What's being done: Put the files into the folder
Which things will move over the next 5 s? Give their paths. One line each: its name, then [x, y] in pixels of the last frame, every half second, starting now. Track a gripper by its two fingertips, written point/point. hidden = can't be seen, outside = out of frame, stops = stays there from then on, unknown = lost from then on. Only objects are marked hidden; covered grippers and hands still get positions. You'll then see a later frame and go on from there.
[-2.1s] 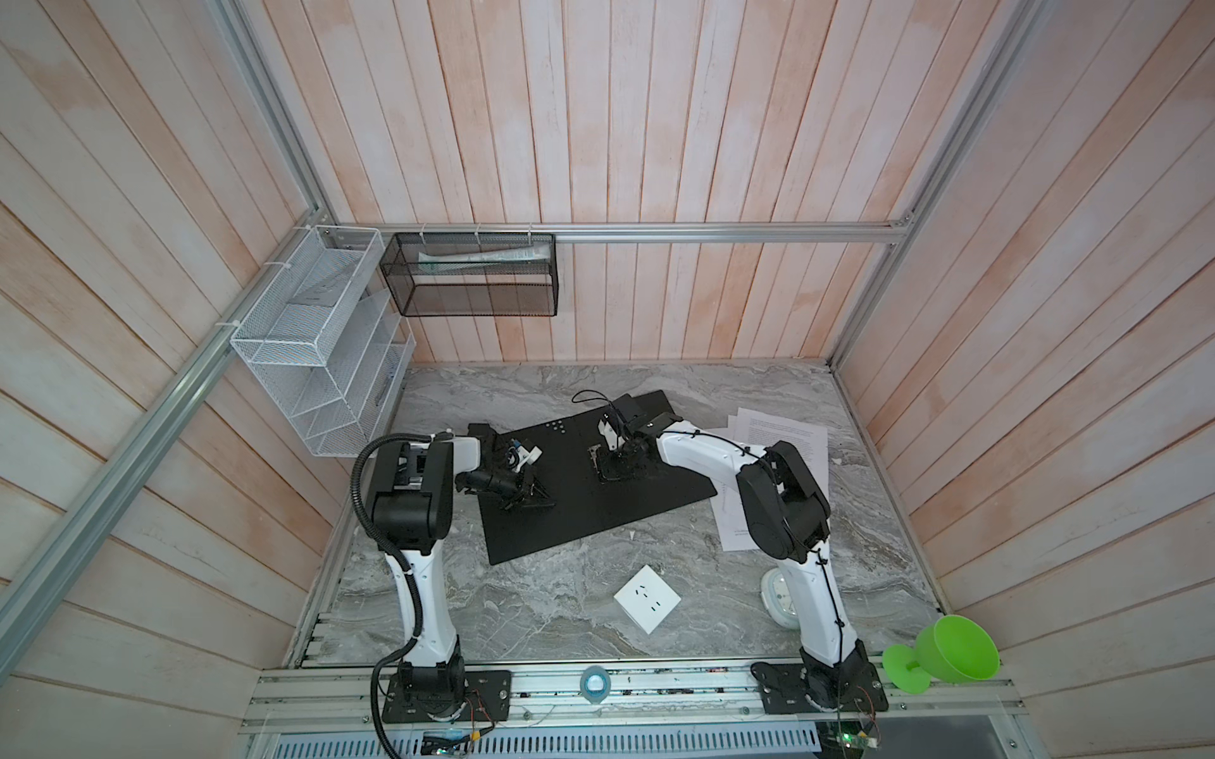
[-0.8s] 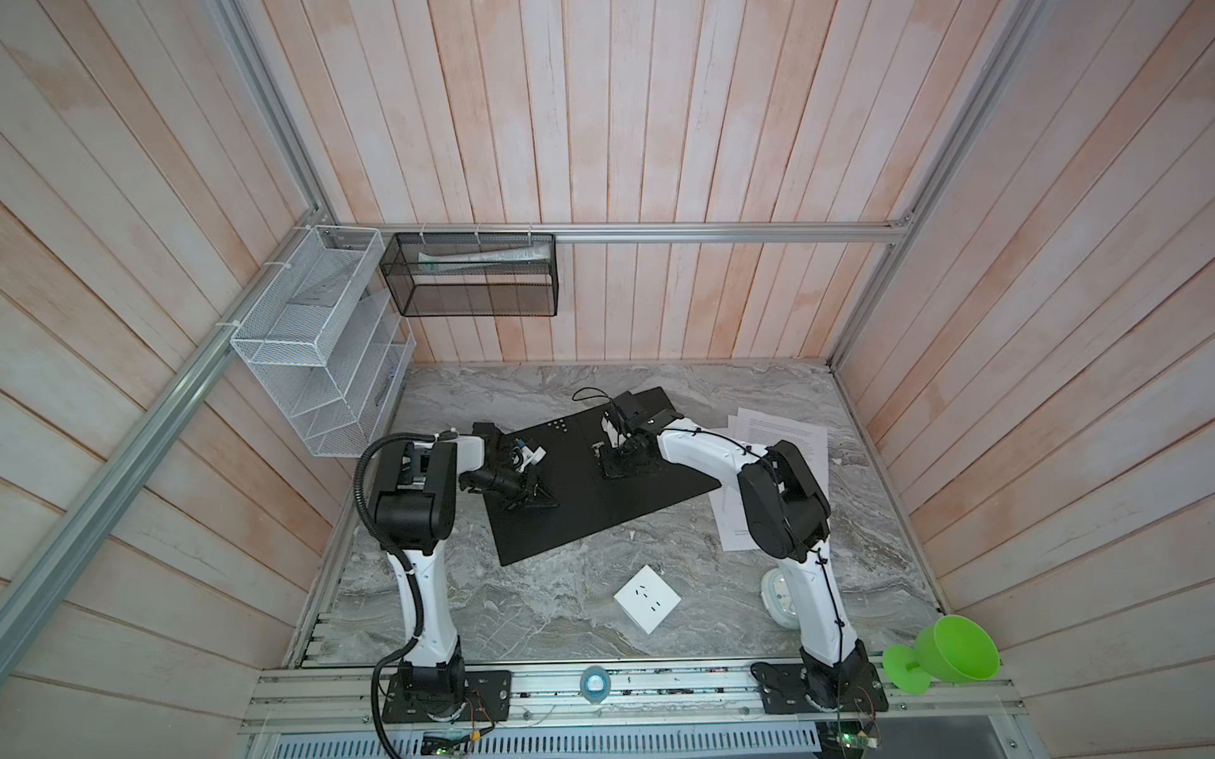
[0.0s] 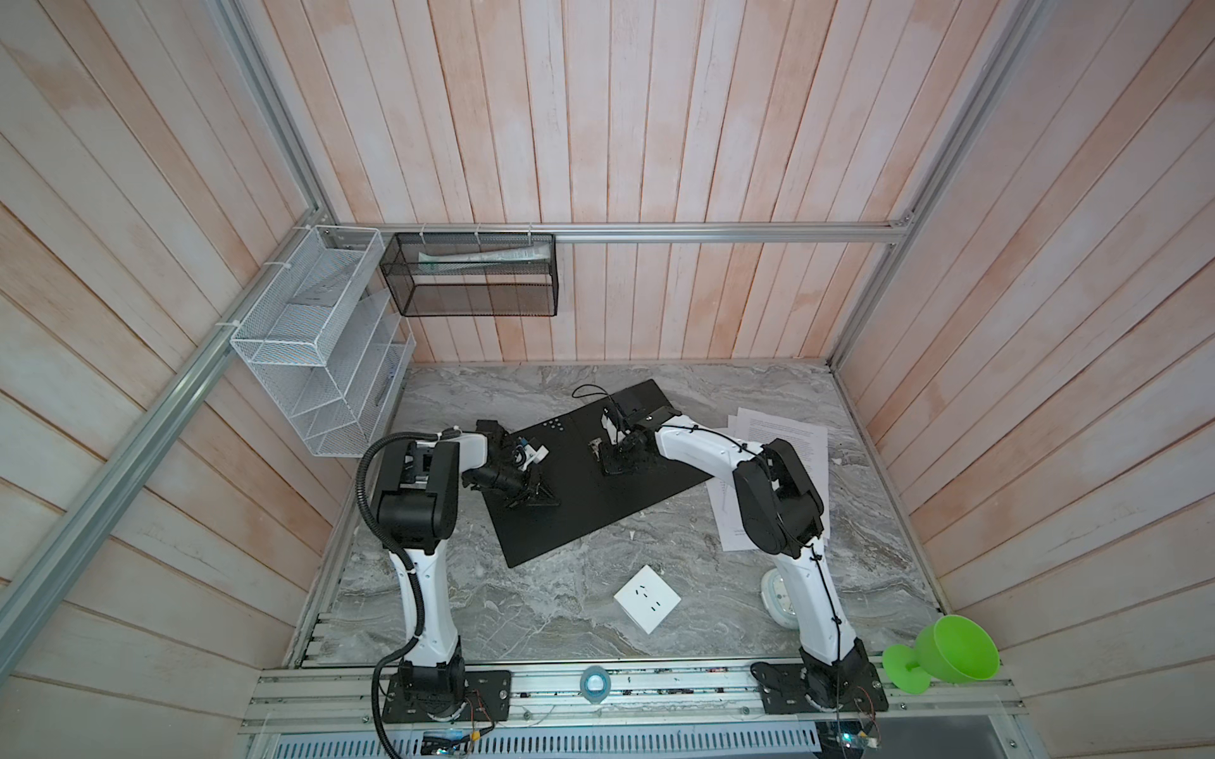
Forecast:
robot's left gripper: [559, 502]/[559, 502] [562, 503]/[562, 503] [562, 503]/[562, 503] [557, 496]/[558, 496] [511, 489]/[524, 487] [487, 503]/[502, 498] [488, 510]/[502, 504] [485, 510]/[499, 503] [484, 510]/[497, 503] [482, 498]/[495, 491] [480, 484]/[493, 477]
robot's right gripper: [608, 469]/[609, 469] [611, 462]/[612, 462] [620, 448]/[620, 447] [616, 412]/[624, 412] [610, 427]/[617, 430] [605, 432]/[611, 436] [602, 440]/[608, 443] [601, 453]/[603, 455] [599, 452]/[601, 454] [581, 457]/[587, 463] [587, 459]/[601, 468]

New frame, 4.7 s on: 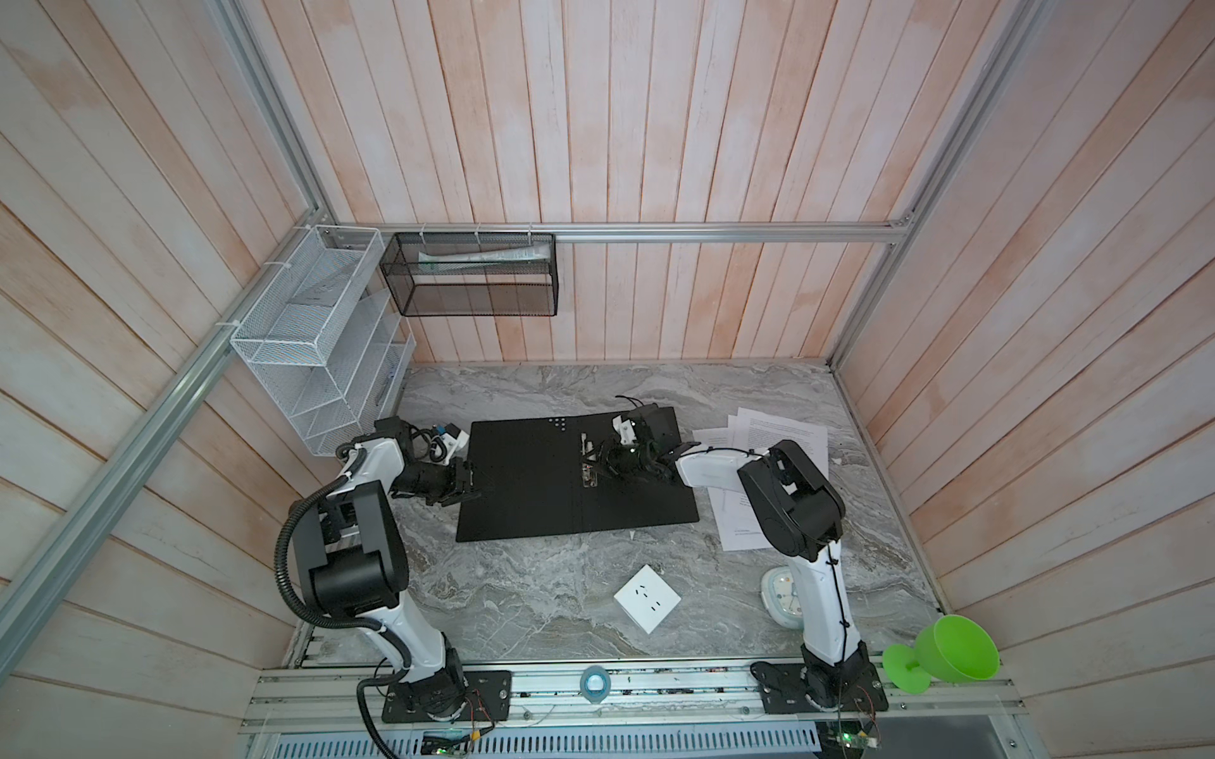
robot's left gripper: [481, 493]/[494, 486] [481, 485]/[494, 478] [529, 465]/[546, 466] [573, 477]/[588, 478] [573, 478]/[588, 480] [573, 479]/[588, 481] [571, 481]/[587, 483] [571, 481]/[587, 483] [572, 472]/[588, 474] stops
robot's right gripper: [581, 459]/[588, 466] [595, 456]/[610, 465] [725, 418]/[744, 430] [814, 485]/[840, 509] [822, 516]/[846, 543] [810, 510]/[830, 534] [813, 510]/[821, 519] [814, 517]/[815, 518] [803, 523]/[823, 546] [791, 523]/[805, 551] [801, 515]/[810, 541]

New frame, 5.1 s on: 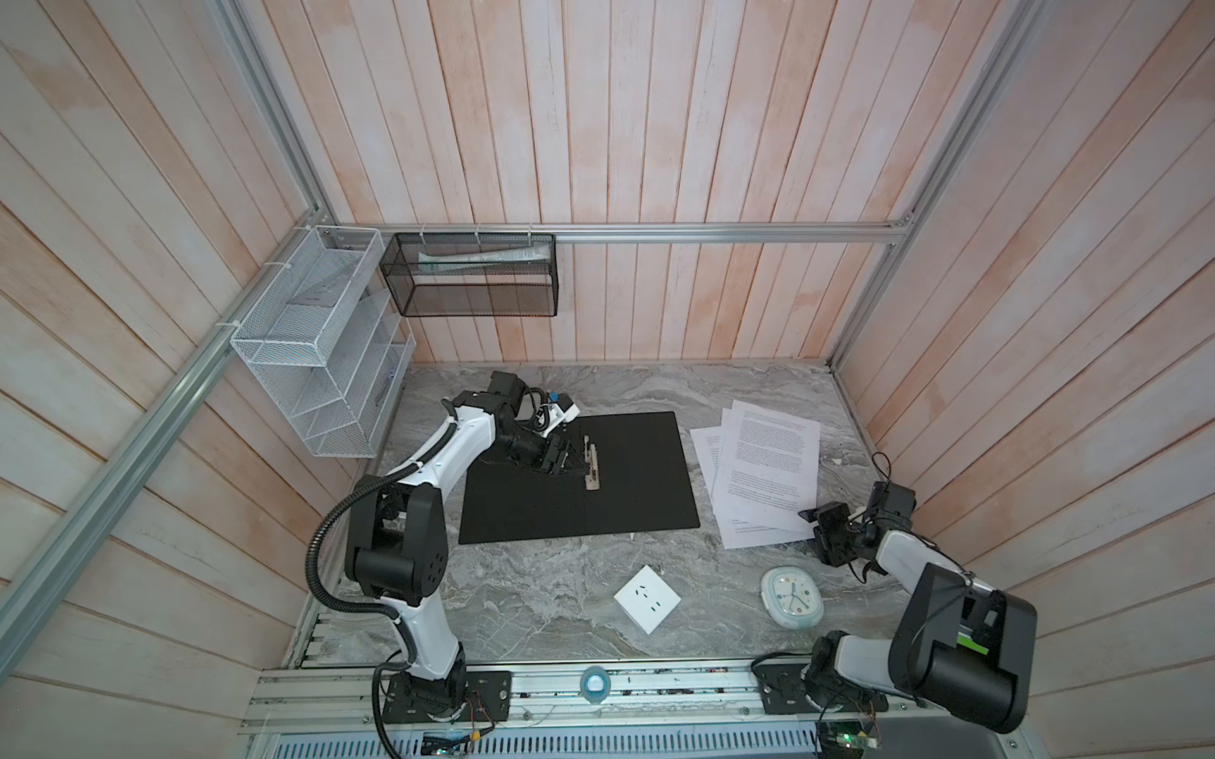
robot's left gripper: [573, 469]/[588, 471] [573, 468]/[588, 471] [573, 468]/[588, 470] [573, 467]/[589, 470] [573, 467]/[589, 470] [573, 466]/[589, 468] [614, 446]/[629, 452] [694, 457]/[713, 466] [693, 455]/[718, 461] [674, 458]/[701, 460] [635, 392]/[662, 396]
robot's right gripper: [802, 515]/[810, 541] [809, 511]/[814, 531] [813, 518]/[815, 523] [819, 520]/[819, 520] [816, 525]/[816, 525] [811, 519]/[811, 520] [788, 508]/[788, 509] [786, 524]/[786, 524] [782, 531]/[785, 540] [791, 494]/[800, 514] [800, 471]/[814, 491]

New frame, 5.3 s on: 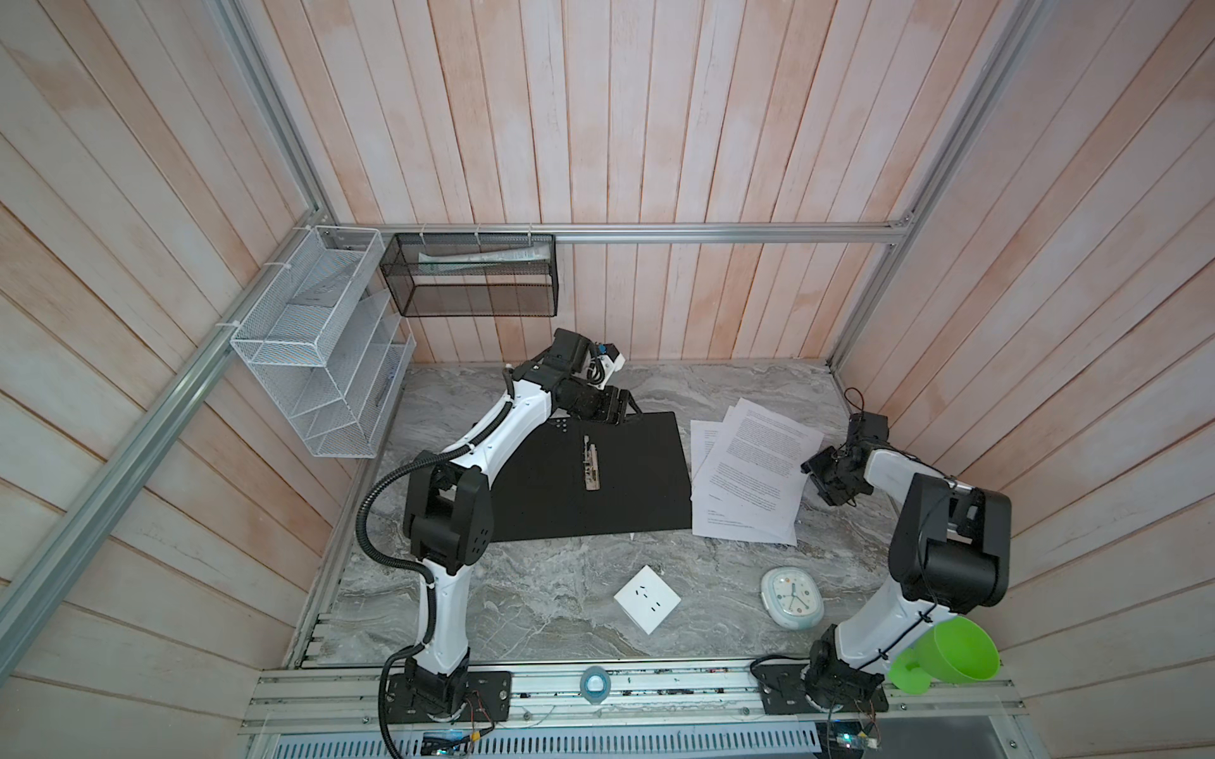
stack of white printed papers: [750, 472] [744, 472] [738, 471] [726, 471] [717, 469] [698, 465] [678, 461] [670, 461] [664, 461] stops
robot's left gripper: [615, 412]/[640, 414] [588, 402]/[612, 402] [583, 401]/[607, 400] [587, 399]/[610, 399] [585, 396]/[608, 398] [553, 398]/[576, 398] [544, 402]/[567, 400] [551, 423]/[574, 421] stops
robot's right gripper: [804, 470]/[818, 490] [781, 464]/[795, 482] [768, 466]/[784, 482] [751, 480]/[768, 496] [764, 465]/[779, 483] [738, 445]/[754, 458] [711, 445]/[727, 454] [691, 447]/[709, 453] [720, 426]/[738, 435] [697, 416]/[712, 426] [686, 424]/[706, 431]

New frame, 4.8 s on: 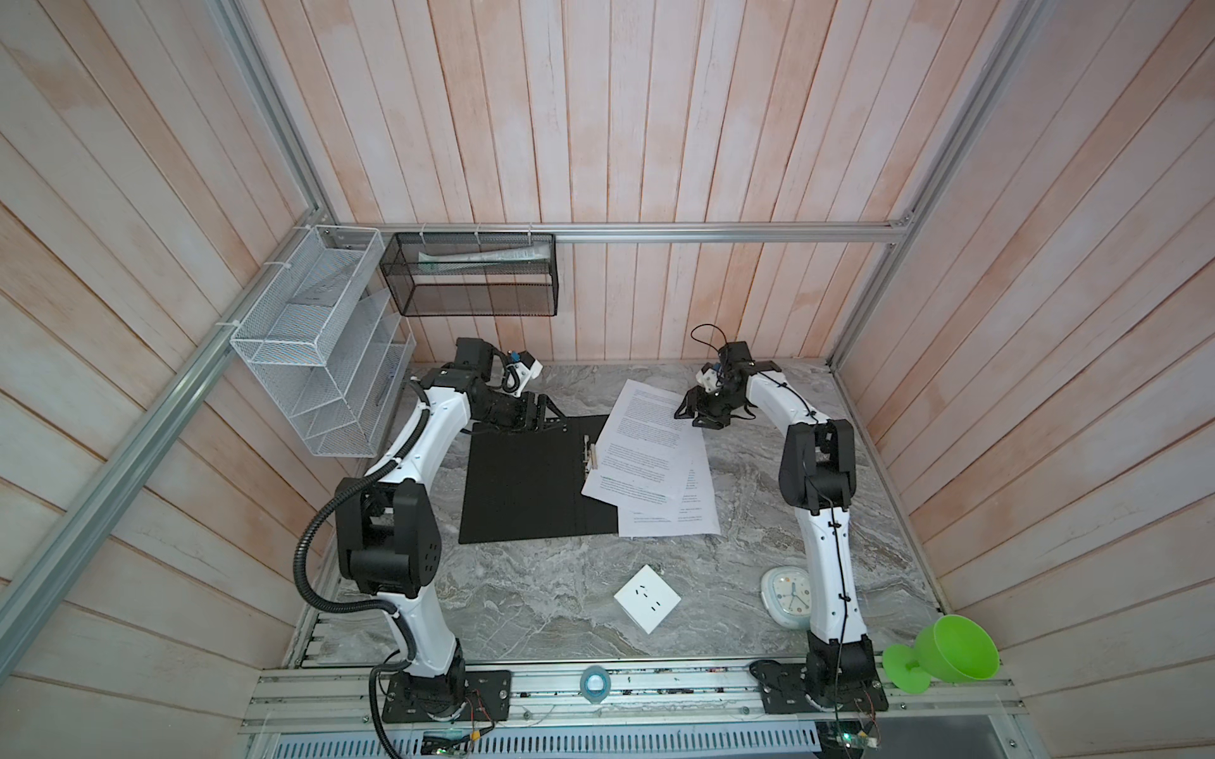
robot's left gripper: [542, 424]/[565, 421] [554, 422]/[577, 419] [534, 434]/[557, 430] [526, 440]/[550, 436] [527, 439]/[550, 435] [585, 410]/[608, 409] [601, 418]/[626, 419] [600, 425]/[627, 428] [602, 432]/[629, 437] [605, 437]/[632, 442] [614, 451]/[640, 456]
robot's right gripper: [675, 416]/[692, 424] [677, 437]/[699, 442] [649, 465]/[675, 463] [652, 488]/[677, 481] [671, 493]/[696, 486] [693, 478]/[717, 487] [709, 487]/[730, 501] [711, 487]/[731, 502] [718, 495]/[737, 511] stops

